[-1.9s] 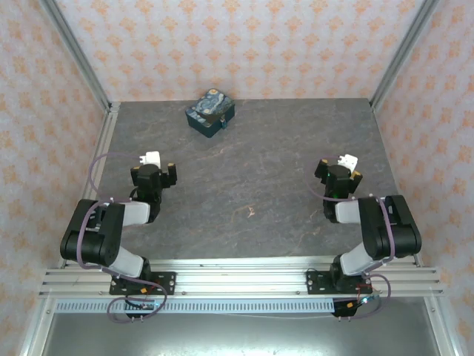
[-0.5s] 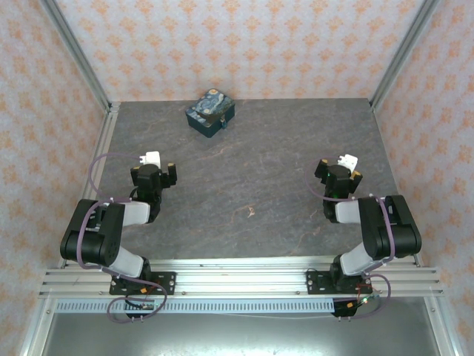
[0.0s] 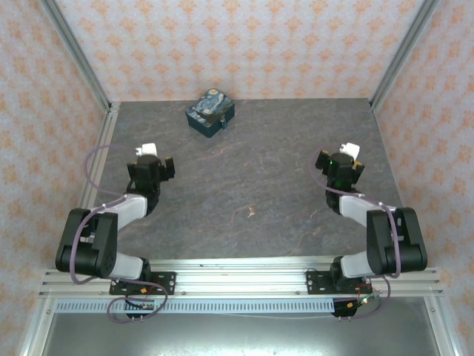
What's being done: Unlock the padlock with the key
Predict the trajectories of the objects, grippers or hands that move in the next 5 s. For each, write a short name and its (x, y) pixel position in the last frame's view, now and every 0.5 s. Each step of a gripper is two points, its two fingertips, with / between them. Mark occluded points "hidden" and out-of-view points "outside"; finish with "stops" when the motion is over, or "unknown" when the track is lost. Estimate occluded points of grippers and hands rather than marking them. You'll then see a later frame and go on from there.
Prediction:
Starry Night tin box: (210, 113) (210, 113) (213, 114) (226, 121) (232, 149) (222, 158) (221, 159) (228, 155) (234, 154) stops
small blue padlock: (224, 124) (224, 124) (227, 124) (242, 129) (250, 157) (241, 167) (238, 168) (239, 170) (235, 172) stops
robot's left gripper: (139, 163)/(165, 159) (160, 115)/(181, 105) (184, 114)/(201, 105) (208, 122)/(214, 120) (205, 154)/(216, 154) (185, 188)/(197, 186) (202, 192)/(206, 191) (205, 169)/(208, 168) (201, 159)/(206, 157) (185, 171)/(193, 168) (200, 200)/(208, 198)
robot's right gripper: (328, 154)/(353, 162) (302, 115)/(326, 124) (286, 124)/(309, 133) (286, 139)/(308, 148) (277, 138)/(299, 145) (231, 131)/(251, 131) (229, 143)/(241, 142) (245, 148)/(253, 147) (248, 154)/(260, 155) (259, 161)/(274, 162) (254, 208)/(263, 204)

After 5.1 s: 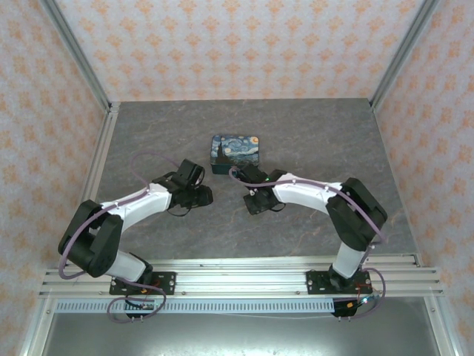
small keys on a ring: hidden (249, 213) (249, 214) hidden hidden hidden hidden hidden (229, 189) stops
robot's left gripper: (201, 200)/(209, 198) (198, 206)/(206, 204) (198, 209)/(206, 208) (196, 211)/(204, 209) (196, 211)/(204, 209) (196, 209)/(204, 207) (196, 206)/(205, 204) (201, 208)/(210, 204) (215, 188)/(222, 184) (223, 185)/(228, 182) (226, 185)/(230, 182)
robot's right gripper: (253, 207)/(261, 204) (250, 207)/(257, 204) (245, 210)/(253, 206) (246, 214)/(253, 211) (247, 214)/(250, 212) (250, 212)/(250, 212) (250, 210)/(250, 209) (246, 205)/(247, 205) (234, 193)/(235, 193) stops

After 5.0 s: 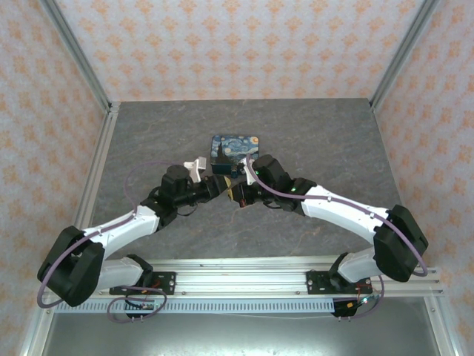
small keys on a ring: (227, 189) (227, 187) (229, 185) (231, 187) (231, 194) (231, 198) (232, 189) (230, 180) (229, 177) stops
robot's left gripper: (226, 185)/(230, 182) (226, 182)/(226, 182) (229, 168)/(229, 168) (235, 180)/(235, 180) (235, 182)/(235, 182) (236, 183)/(236, 183) (232, 172)/(236, 179) (216, 171)/(220, 173) (224, 177)/(226, 179) stops
robot's right gripper: (232, 193)/(232, 192) (230, 192)/(234, 191) (240, 189)/(247, 183) (236, 192)/(240, 186) (233, 192)/(235, 188) (231, 192)/(232, 191) (231, 190)/(231, 190) (232, 182)/(232, 182) (230, 180)/(230, 180) stops

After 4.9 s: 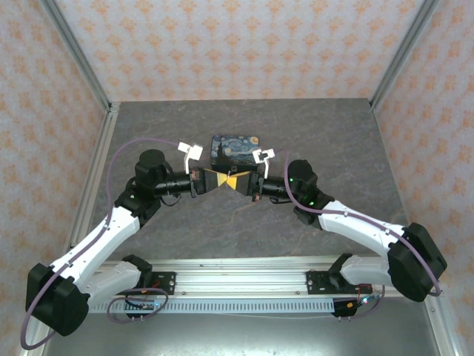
small keys on a ring: (229, 175) (228, 176) (228, 179) (229, 185) (229, 189) (231, 187) (228, 169) (219, 171) stops
robot's left gripper: (226, 177)/(226, 177) (225, 177)/(226, 177) (225, 178)/(225, 178) (228, 183)/(228, 183) (228, 185)/(228, 186) (227, 180)/(229, 183) (203, 180)/(213, 180) (209, 169)/(213, 170) (212, 170)/(216, 171) (218, 174)/(219, 174) (218, 174)/(218, 174)
robot's right gripper: (228, 180)/(228, 180) (227, 180)/(228, 179) (231, 181)/(233, 179) (231, 179)/(234, 176) (231, 181)/(232, 180) (232, 178)/(233, 178) (234, 158)/(234, 158) (220, 165)/(221, 165) stops

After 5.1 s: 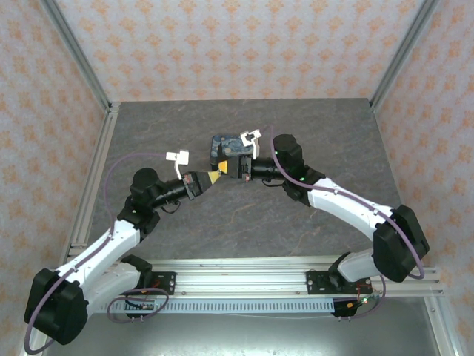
Starry Night tin box: (235, 154) (235, 154) (235, 154) (235, 154) (234, 152) (234, 151) (234, 151) (233, 150) (234, 154) (234, 162) (234, 165)
small keys on a ring: (220, 174) (214, 177) (207, 188) (205, 195) (206, 197) (205, 200) (205, 200) (205, 200) (204, 200) (204, 200) (209, 201)
robot's left gripper: (218, 174)/(218, 174) (211, 182)/(211, 182) (204, 189)/(204, 189) (203, 194)/(203, 194) (203, 196)/(203, 196) (203, 198)/(203, 198) (203, 198)/(203, 198) (202, 199)/(202, 199) (201, 201)/(201, 201) (200, 205)/(200, 205) (207, 204)/(207, 204)
robot's right gripper: (221, 165)/(221, 165) (228, 164)/(237, 163) (230, 173)/(241, 173) (233, 172)/(242, 172) (233, 172)/(243, 172) (228, 171)/(240, 171) (226, 169)/(238, 169) (229, 171)/(236, 171) (234, 175)/(237, 175) (236, 181)/(239, 181) (235, 183)/(237, 183)

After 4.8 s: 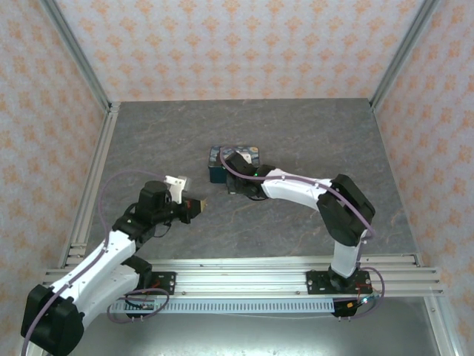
Starry Night tin box: (234, 165) (235, 165) (232, 165) (232, 164) (232, 162) (232, 161) (232, 159) (232, 157) (233, 159) (239, 161) (244, 163)
small keys on a ring: (206, 202) (214, 200) (221, 194) (217, 198) (214, 200) (210, 201) (208, 203) (208, 204) (211, 201) (220, 196) (227, 193)
robot's left gripper: (203, 203)/(203, 203) (211, 202)/(211, 202) (217, 197)/(217, 197) (213, 201)/(214, 201) (207, 201)/(207, 201) (206, 202)/(206, 202) (206, 203)/(206, 203) (206, 203)/(206, 203) (207, 204)/(207, 204) (218, 199)/(218, 199) (223, 194)/(223, 194)

